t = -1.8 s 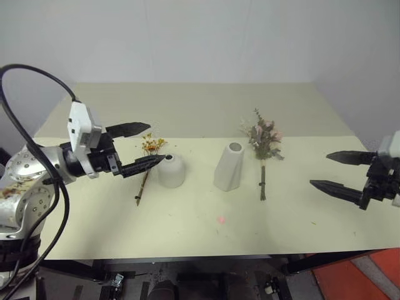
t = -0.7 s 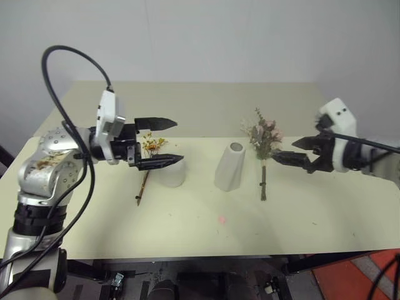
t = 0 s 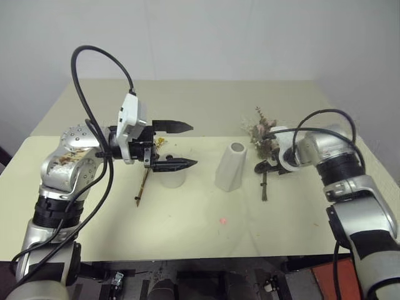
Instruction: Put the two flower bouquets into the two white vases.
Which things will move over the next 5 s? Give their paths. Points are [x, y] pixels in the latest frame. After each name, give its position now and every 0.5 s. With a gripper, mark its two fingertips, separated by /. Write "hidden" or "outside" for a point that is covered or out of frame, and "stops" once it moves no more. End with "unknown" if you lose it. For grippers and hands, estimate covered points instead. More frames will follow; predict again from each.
pink rose bouquet: [264, 146] [246, 150] [282, 81] [277, 34] [253, 43] [248, 53] [249, 54] [253, 44] [255, 38] [255, 39] [251, 46]
left gripper: [194, 128]/[198, 162] [189, 130]/[195, 164] [183, 133]/[188, 164] [175, 132]/[180, 161] [171, 126]/[176, 156] [170, 125]/[175, 155] [170, 125]/[175, 155] [167, 122]/[174, 151] stops
right gripper: [269, 165]/[255, 169] [258, 162]/[252, 164] [274, 118]/[271, 121] [261, 72]/[257, 75] [239, 83]/[236, 84] [236, 95]/[232, 97] [237, 97]/[233, 99] [240, 87]/[236, 89] [241, 82]/[238, 83] [241, 82]/[238, 84] [238, 88]/[234, 90]

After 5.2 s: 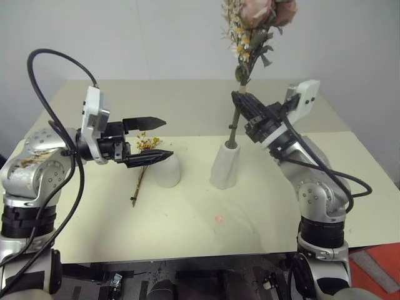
pink rose bouquet: [249, 50] [239, 67] [238, 77] [237, 90] [236, 103] [240, 104] [244, 104] [242, 104] [246, 105] [245, 105] [242, 105]
yellow dried flower bouquet: [147, 163] [147, 163] [147, 163] [147, 163] [147, 163] [147, 163] [147, 163] [145, 152] [130, 96] [157, 73] [174, 86]
left gripper: [167, 122]/[174, 152] [163, 125]/[170, 154] [158, 130]/[167, 154] [151, 136]/[164, 154] [145, 142]/[161, 154] [142, 155]/[155, 163] [147, 162]/[155, 172] [147, 157]/[149, 163] [133, 107]/[136, 109] [162, 95]/[165, 97] [177, 105]/[180, 107]
right gripper: [236, 91]/[232, 93] [229, 111]/[225, 112] [238, 119]/[231, 127] [249, 129]/[239, 146] [260, 139]/[246, 166] [263, 144]/[252, 173] [261, 149]/[254, 180] [263, 155]/[258, 185] [263, 157]/[257, 184] [267, 158]/[260, 185] [271, 158]/[263, 187]

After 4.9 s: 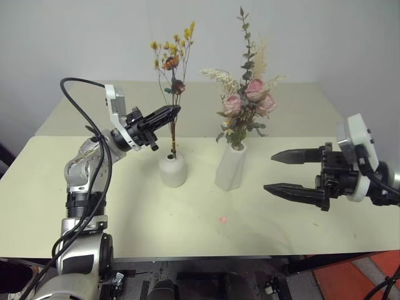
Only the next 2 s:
yellow dried flower bouquet: [174, 87] [171, 83] [174, 99] [175, 114] [178, 135]
left gripper: [178, 106]/[181, 107] [174, 101]/[177, 103] [177, 113]/[180, 115] [172, 123]/[178, 127] [156, 139]/[169, 152]
right gripper: [271, 158]/[263, 187] [271, 157]/[262, 186] [270, 158]/[262, 186] [272, 156]/[263, 182] [276, 151]/[265, 176]

